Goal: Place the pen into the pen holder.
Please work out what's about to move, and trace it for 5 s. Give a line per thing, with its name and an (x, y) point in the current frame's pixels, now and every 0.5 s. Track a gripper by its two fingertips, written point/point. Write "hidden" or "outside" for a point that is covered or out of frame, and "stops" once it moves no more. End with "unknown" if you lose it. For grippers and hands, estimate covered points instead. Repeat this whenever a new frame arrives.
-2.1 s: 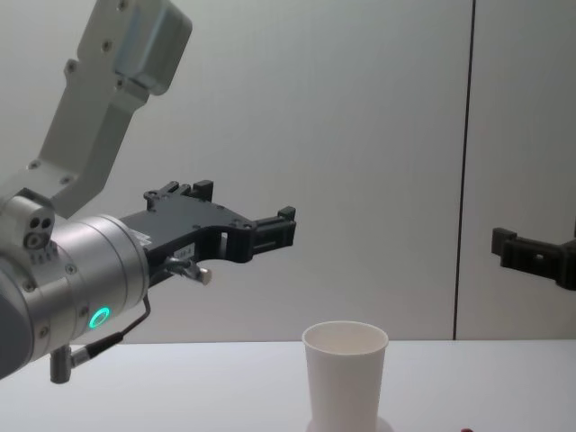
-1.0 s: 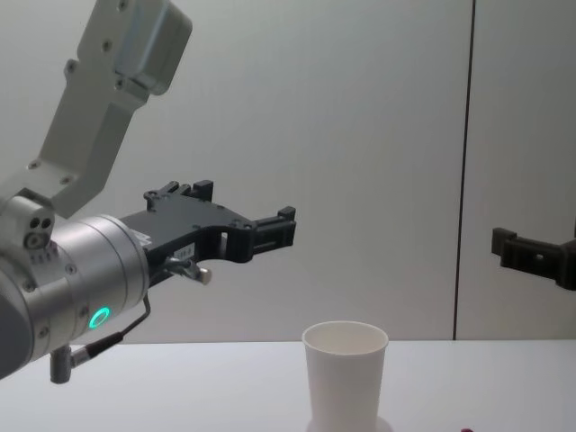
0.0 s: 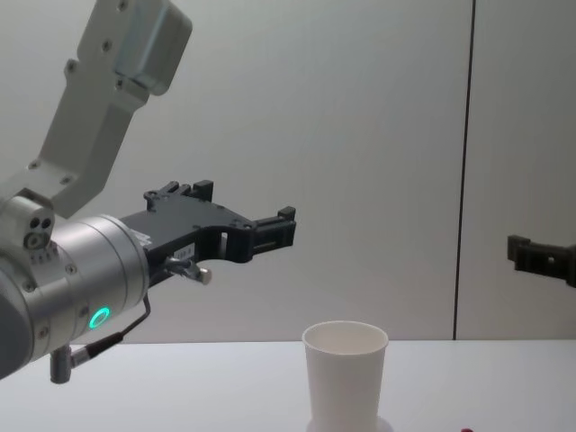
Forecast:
black marker with red ends: (467, 430) (467, 430) (467, 430) (467, 430) (467, 430) (467, 430) (467, 430) (461, 430) (455, 430) (477, 430) (472, 374)
right gripper: (512, 247)/(574, 241) (526, 305)/(574, 303) (518, 363)/(574, 359) (489, 399)/(555, 394) (469, 414)/(532, 409) (458, 422)/(515, 420) (448, 430)/(498, 430) outside outside (451, 428)/(465, 425) (445, 359)/(460, 355)

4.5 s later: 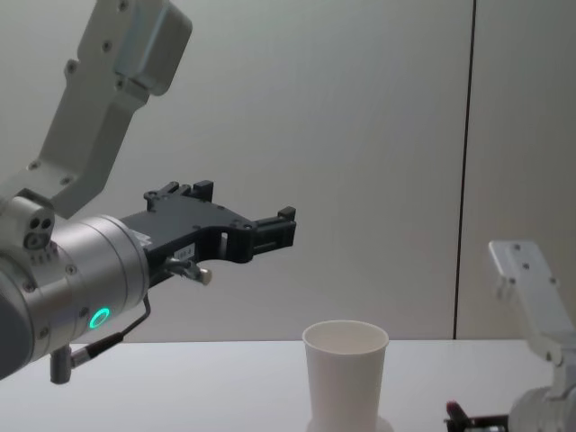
black marker with red ends: (477, 430) (472, 374) (467, 317) (445, 273) (412, 239) (379, 206) (356, 220) (345, 245) (341, 265) (339, 279) (337, 314)
right gripper: (451, 428)/(465, 425) (445, 359)/(460, 355) (439, 291)/(454, 286) (418, 244)/(434, 238) (388, 211)/(403, 205) (357, 178)/(373, 171) (333, 194)/(349, 188) (321, 219)/(337, 213) (316, 240)/(332, 233) (314, 254)/(330, 247) (305, 263)/(336, 249)

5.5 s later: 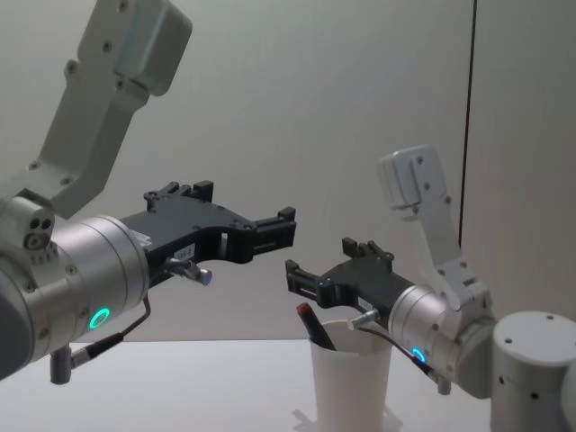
left gripper: (206, 190)/(289, 219) (206, 190)/(289, 219) (206, 190)/(289, 219) (206, 190)/(289, 219) (206, 190)/(289, 219) (206, 190)/(289, 219) (206, 190)/(289, 219) (206, 190)/(289, 219) (198, 199)/(282, 226) (168, 245)/(254, 261) (152, 325)/(235, 326)
right gripper: (291, 270)/(347, 247) (293, 252)/(356, 228) (309, 182)/(375, 166) (352, 173)/(424, 163) (396, 164)/(473, 160) (439, 161)/(517, 162) (477, 178)/(544, 182) (516, 195)/(571, 201) (527, 201)/(574, 207) stops

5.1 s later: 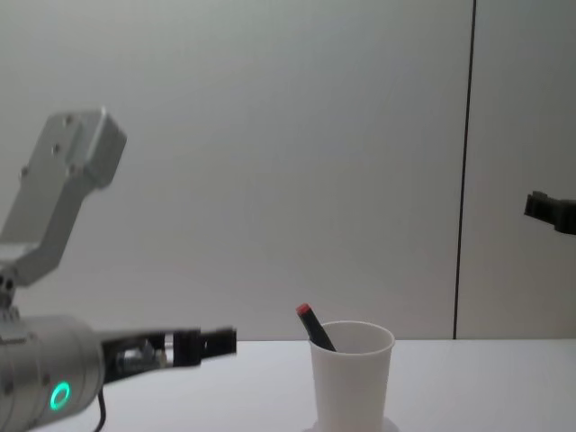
black and clear ballpoint pen: hidden hidden hidden hidden hidden hidden hidden (176, 430) (156, 386) (150, 312) (160, 247)
left gripper: (149, 342)/(231, 340) (151, 414)/(226, 419) outside outside outside outside outside outside (150, 389)/(165, 392) (142, 316)/(158, 321) (149, 249)/(166, 255)

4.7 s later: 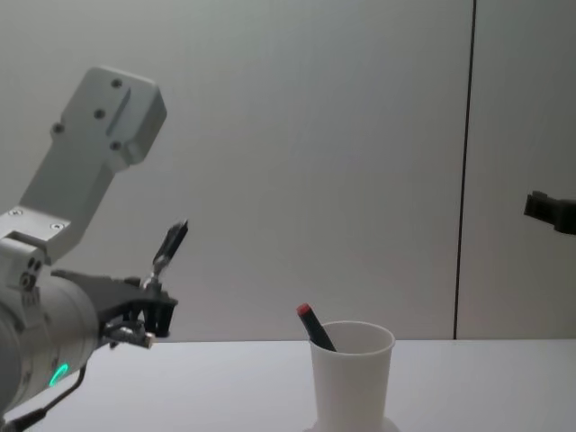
black and clear ballpoint pen: (151, 282) (166, 223) (180, 203) (199, 187) (218, 170) (235, 154) (243, 141) (245, 138) stops
left gripper: (140, 285)/(157, 291) (155, 225)/(172, 231) (173, 202)/(190, 209) (191, 187)/(208, 194) (209, 171)/(226, 178) (223, 154)/(241, 163) (231, 138)/(249, 149) (231, 134)/(250, 147) stops
right gripper: (530, 203)/(574, 210) (530, 203)/(574, 210) (530, 203)/(574, 210) (530, 203)/(574, 210) (530, 203)/(574, 210) (530, 203)/(574, 210) (528, 202)/(574, 209) (515, 195)/(571, 202) (486, 183)/(548, 190) (458, 170)/(525, 179) (431, 159)/(502, 168)

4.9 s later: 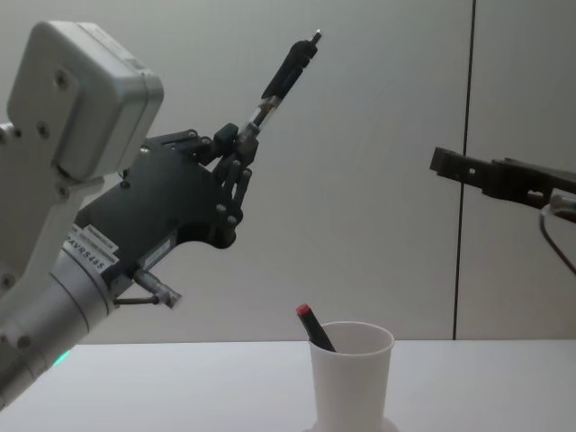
right gripper: (436, 159)/(507, 169) (414, 158)/(485, 163) (386, 156)/(456, 158) (351, 150)/(417, 151) (315, 127)/(375, 136) (306, 87)/(359, 112) (309, 56)/(355, 94) (292, 41)/(337, 85) (261, 46)/(308, 88) (253, 62)/(290, 89) (256, 70)/(275, 84)

